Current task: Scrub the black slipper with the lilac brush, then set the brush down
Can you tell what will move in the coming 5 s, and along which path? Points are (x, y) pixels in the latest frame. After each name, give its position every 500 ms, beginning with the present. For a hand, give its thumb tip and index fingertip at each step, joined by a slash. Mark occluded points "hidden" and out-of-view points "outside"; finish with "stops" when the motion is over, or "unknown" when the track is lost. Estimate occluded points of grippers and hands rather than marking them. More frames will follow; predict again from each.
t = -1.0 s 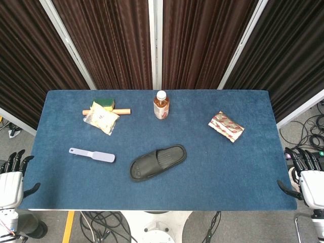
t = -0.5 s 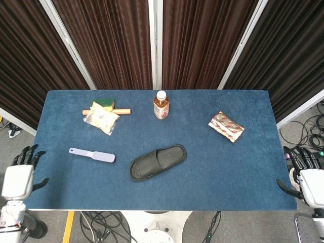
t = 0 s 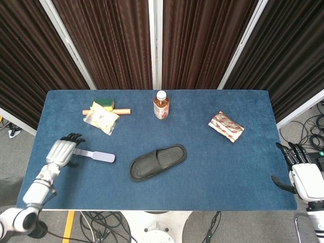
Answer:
lilac brush: (92, 155) (92, 155) (92, 155) (93, 156) (94, 153) (101, 150) (121, 165) (131, 166) (136, 168) (131, 160) (130, 165)
left robot hand: (78, 165)/(85, 141) (84, 162)/(88, 147) (83, 161)/(86, 149) (84, 159)/(87, 151) (85, 158)/(88, 149) (93, 155)/(96, 145) (110, 166)/(115, 156) (119, 167)/(125, 158) (126, 168)/(132, 159) (120, 158)/(125, 150) (119, 161)/(124, 152)
right robot hand: (272, 176)/(276, 143) (274, 176)/(278, 143) (274, 177)/(279, 144) (276, 178)/(281, 145) (274, 179)/(279, 146) (256, 178)/(254, 146) (210, 175)/(192, 146) (186, 168)/(167, 144) (183, 165)/(168, 146) stops

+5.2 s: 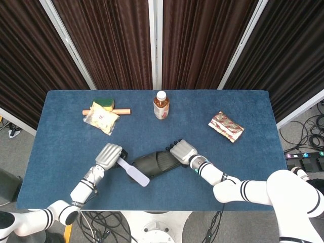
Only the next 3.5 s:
lilac brush: (131, 170) (132, 161) (131, 154) (134, 166) (131, 156) (121, 153) (111, 156) (109, 155)
left robot hand: (120, 166)/(126, 157) (122, 158)/(126, 149) (119, 153)/(123, 144) (121, 162)/(126, 153) (119, 153)/(123, 144) (109, 152)/(113, 142) (98, 155)/(101, 146) (97, 157)/(96, 135)
right robot hand: (182, 166)/(166, 148) (182, 167)/(165, 150) (181, 168)/(165, 150) (181, 168)/(164, 150) (180, 169)/(164, 151) (183, 168)/(165, 147) (204, 163)/(185, 135) (230, 165)/(216, 132)

